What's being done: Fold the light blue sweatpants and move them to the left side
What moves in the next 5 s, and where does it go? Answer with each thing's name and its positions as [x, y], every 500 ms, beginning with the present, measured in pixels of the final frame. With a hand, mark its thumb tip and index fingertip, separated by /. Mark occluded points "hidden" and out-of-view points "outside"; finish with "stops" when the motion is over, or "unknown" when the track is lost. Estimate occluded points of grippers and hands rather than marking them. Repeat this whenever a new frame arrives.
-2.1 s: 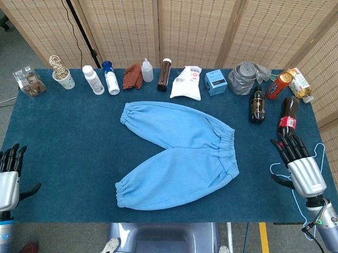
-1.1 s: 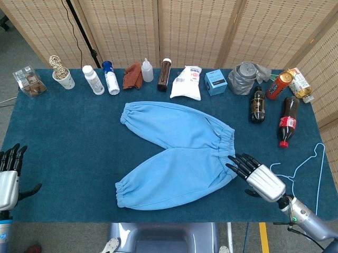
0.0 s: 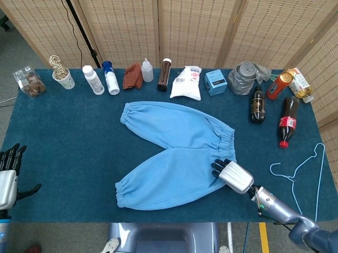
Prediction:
light blue sweatpants: [178, 154] [178, 154] [178, 154] [178, 154] [178, 154] [178, 153] [178, 150] [176, 143] [174, 135] [174, 127] [177, 125]
left robot hand: [42, 184]/[26, 145] [70, 188]/[69, 152] [101, 200]/[116, 171] [119, 209]/[142, 186] [123, 208]/[145, 188] [127, 202]/[141, 190] [127, 190]/[132, 185] [123, 165]/[127, 160] [121, 141]/[124, 136] [122, 123]/[125, 118] [126, 115]/[129, 110]
right robot hand: [222, 179]/[212, 173] [222, 180]/[215, 175] [223, 181]/[217, 175] [223, 180]/[217, 174] [224, 180]/[218, 174] [225, 180]/[219, 173] [224, 178]/[219, 170] [217, 166]/[213, 158] [210, 144]/[207, 136] [213, 124]/[213, 117] [218, 116]/[220, 109]

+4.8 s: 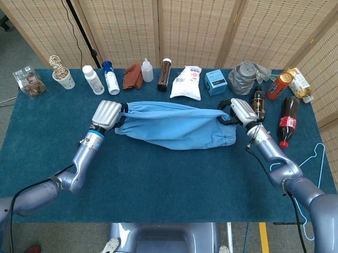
light blue sweatpants: [177, 125] [178, 124] [179, 124] [180, 124] [179, 125] [179, 125] [179, 125] [179, 125] [179, 125] [179, 125] [185, 126]
left robot hand: [125, 117]/[127, 112] [129, 112]/[132, 106] [133, 109]/[136, 91] [135, 108]/[139, 81] [122, 122]/[125, 87] [75, 151]/[71, 112] [55, 163]/[43, 124] [46, 166]/[31, 127] stops
right robot hand: [218, 118]/[219, 110] [219, 115]/[220, 108] [219, 112]/[219, 103] [220, 116]/[220, 81] [242, 125]/[236, 89] [246, 148]/[231, 119] [233, 146]/[217, 123] [223, 140]/[208, 125] [221, 137]/[210, 126] [219, 135]/[212, 128] [228, 136]/[222, 130]

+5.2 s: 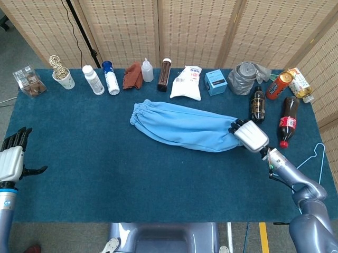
light blue sweatpants: [189, 127] [189, 130] [177, 128] [172, 126] [170, 125] stops
left robot hand: [48, 167]/[32, 128] [48, 167]/[34, 129] [47, 167]/[33, 129] [48, 167]/[34, 129] [49, 167]/[36, 129] [51, 168]/[40, 129] [70, 161]/[68, 123] [116, 147]/[130, 116] [140, 135]/[159, 113] [152, 125]/[166, 108] [151, 127]/[163, 110]
right robot hand: [234, 137]/[229, 130] [232, 140]/[223, 133] [195, 132]/[187, 125] [176, 120]/[169, 113] [171, 120]/[158, 99] [167, 123]/[154, 91] [213, 135]/[208, 97] [265, 163]/[275, 123] [275, 161]/[288, 122] [273, 160]/[285, 121] [271, 160]/[284, 121]

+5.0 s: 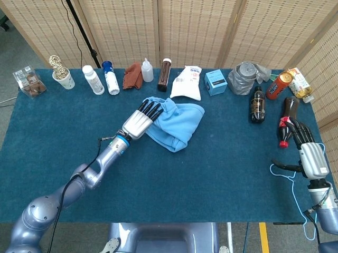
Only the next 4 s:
light blue sweatpants: [171, 123] [172, 123] [172, 123] [171, 123] [164, 119] [140, 113] [99, 116] [72, 128] [73, 134]
left robot hand: [151, 127]/[163, 110] [153, 126]/[165, 109] [156, 125]/[166, 111] [155, 124]/[162, 111] [147, 118]/[154, 106] [122, 112]/[129, 98] [79, 120]/[83, 102] [52, 136]/[54, 117] [53, 147]/[56, 125]
right robot hand: [271, 160]/[284, 121] [272, 161]/[286, 122] [274, 162]/[289, 123] [273, 164]/[289, 125] [272, 167]/[287, 127] [270, 170]/[283, 130] [265, 176]/[277, 136] [261, 180]/[273, 140] [260, 182]/[270, 141]

